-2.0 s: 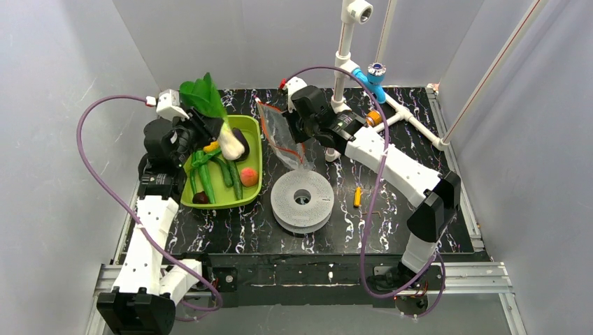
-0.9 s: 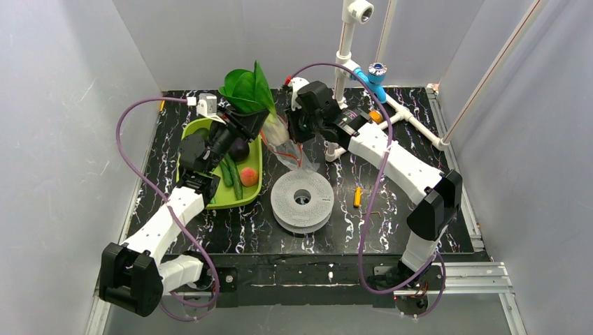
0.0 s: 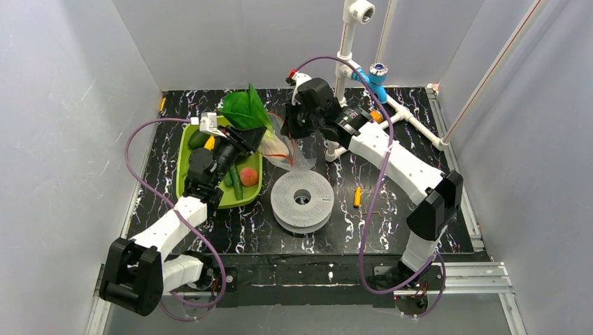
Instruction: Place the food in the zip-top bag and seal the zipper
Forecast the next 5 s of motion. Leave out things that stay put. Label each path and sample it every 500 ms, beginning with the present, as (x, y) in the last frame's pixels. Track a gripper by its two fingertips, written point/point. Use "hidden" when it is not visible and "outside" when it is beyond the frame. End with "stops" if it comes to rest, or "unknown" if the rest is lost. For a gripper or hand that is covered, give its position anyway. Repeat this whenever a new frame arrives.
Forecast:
bok choy: (254, 119) (255, 122) (259, 125) (268, 155) (266, 167) (254, 171) (254, 168) (255, 167) (258, 164) (262, 167) (268, 163)
clear zip-top bag with orange zipper: (289, 144) (292, 144) (295, 143) (299, 156) stops
robot's left gripper: (259, 125)/(264, 125) (261, 128)/(266, 127) (261, 131)/(273, 129) (252, 136)/(273, 136) (246, 163)/(267, 160) (213, 166)/(241, 160) (205, 183)/(231, 172) (223, 183)/(247, 178) (219, 162)/(245, 158) (226, 181)/(250, 164) (247, 180)/(261, 165)
robot's right gripper: (282, 131)/(282, 131) (281, 127)/(281, 127) (284, 124)/(285, 124) (273, 127)/(273, 127) (278, 153)/(285, 150) (268, 169)/(278, 162) (270, 171)/(278, 165) (269, 158)/(269, 158) (275, 132)/(275, 132) (270, 142)/(270, 142) (269, 143)/(269, 143)

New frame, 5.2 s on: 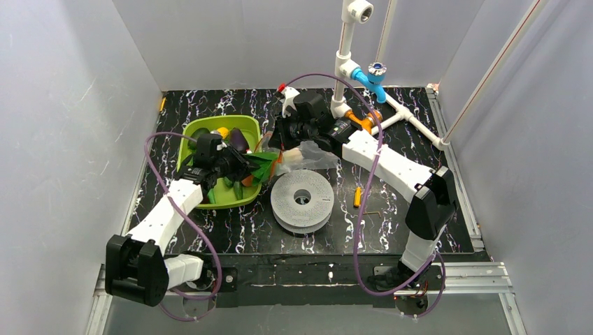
bok choy: (270, 162) (265, 151) (261, 141) (261, 139) (275, 152) (266, 155) (264, 155) (273, 143) (280, 141) (283, 153) (284, 150)
clear zip-top bag with orange zipper: (296, 153) (293, 151) (287, 147) (276, 140) (282, 155) (277, 155) (277, 155) (279, 141) (281, 135) (283, 143) (284, 140)
robot's left gripper: (257, 168)/(258, 165) (256, 147)/(257, 146) (257, 142)/(258, 141) (249, 128)/(250, 128) (248, 145)/(265, 138) (224, 167)/(243, 154) (237, 166)/(241, 162) (248, 145)/(249, 145) (267, 134)/(268, 133) (267, 146)/(268, 146) (272, 134)/(272, 133)
robot's right gripper: (269, 143)/(269, 143) (267, 139)/(267, 139) (263, 134)/(263, 134) (259, 135)/(259, 135) (259, 134)/(259, 134) (264, 136)/(264, 136) (265, 136)/(265, 136) (273, 137)/(273, 137) (293, 122)/(293, 122) (299, 132)/(302, 130) (284, 117)/(285, 116)

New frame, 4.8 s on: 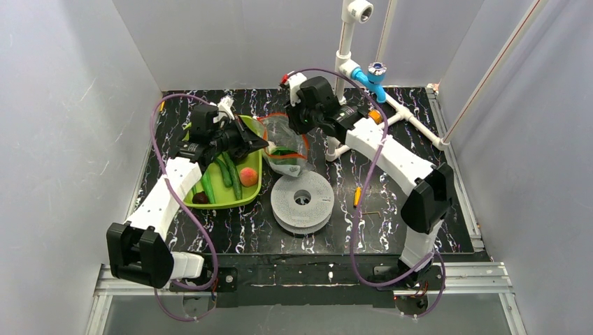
bok choy: (283, 155) (286, 143) (286, 150) (284, 154) (284, 154) (284, 154) (284, 153) (287, 142) (289, 135) (288, 140) (286, 142)
clear zip-top bag with orange zipper: (284, 144) (286, 133) (285, 140) (284, 140) (284, 143) (284, 143) (284, 143) (288, 135) (290, 132) (288, 138) (286, 140)
robot's left gripper: (267, 143)/(268, 143) (274, 120)/(275, 119) (272, 142)/(273, 141) (272, 126)/(273, 126) (271, 133)/(272, 133) (271, 135)/(271, 134) (271, 134)/(271, 134) (271, 115)/(272, 114) (271, 129)/(272, 129) (271, 134)/(271, 133) (269, 136)/(269, 135)
robot's right gripper: (290, 125)/(294, 122) (288, 110)/(288, 110) (294, 115)/(295, 114) (293, 122)/(303, 116) (292, 136)/(300, 131) (293, 127)/(305, 120) (297, 125)/(297, 125) (299, 96)/(299, 96) (295, 103)/(295, 103) (293, 124)/(301, 120) (290, 122)/(292, 121)

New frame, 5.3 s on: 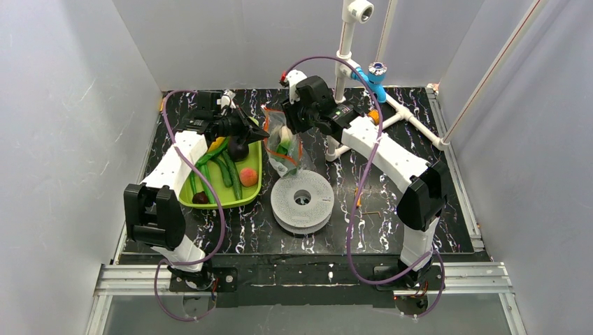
peach: (248, 177) (248, 177) (248, 177) (248, 177) (250, 176) (250, 167) (256, 150) (282, 148) (284, 145) (285, 132) (285, 128)
robot's left gripper: (268, 135)/(269, 135) (268, 138)/(268, 137) (235, 158)/(252, 151) (235, 175)/(250, 168) (243, 178)/(257, 172) (245, 176)/(254, 173) (251, 149)/(260, 147) (273, 148)/(283, 147) (274, 134)/(288, 130) (259, 141)/(280, 137) (231, 166)/(254, 163)
robot's right gripper: (288, 124)/(297, 120) (295, 122)/(295, 122) (297, 118)/(297, 118) (300, 116)/(300, 116) (299, 117)/(299, 117) (298, 118)/(298, 118) stops

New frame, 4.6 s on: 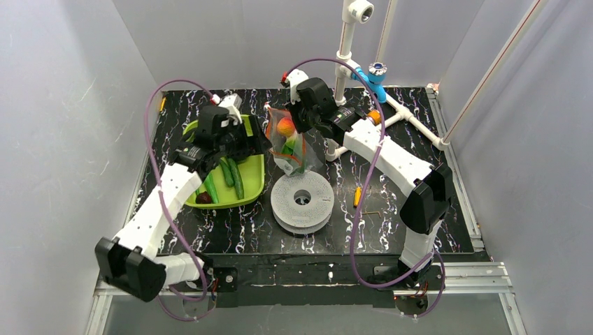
purple eggplant: (239, 144) (239, 144) (239, 144) (239, 144) (241, 143) (241, 141) (240, 141) (239, 142) (235, 139) (246, 143) (262, 146)
robot's left gripper: (250, 147)/(271, 144) (223, 171)/(247, 167) (216, 176)/(237, 169) (229, 154)/(247, 147) (235, 155)/(250, 149) (234, 155)/(251, 149) (229, 147)/(250, 138) (232, 147)/(249, 141) (226, 145)/(244, 138) (260, 167)/(272, 162) (284, 171)/(292, 158)

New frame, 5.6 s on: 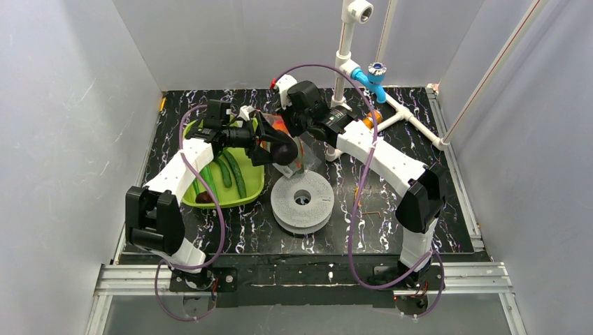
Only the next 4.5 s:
peach: (281, 129) (281, 129) (282, 130) (280, 130) (277, 136) (274, 142) stops
purple eggplant: (280, 149) (280, 147) (280, 144) (276, 148) (282, 152) (289, 156) stops
robot's left gripper: (280, 158)/(288, 142) (273, 148)/(284, 131) (268, 152)/(282, 133) (239, 154)/(261, 144) (219, 167)/(244, 158) (214, 163)/(234, 153) (202, 145)/(221, 143) (207, 146)/(223, 146) (218, 145)/(219, 145) (219, 153)/(220, 152)

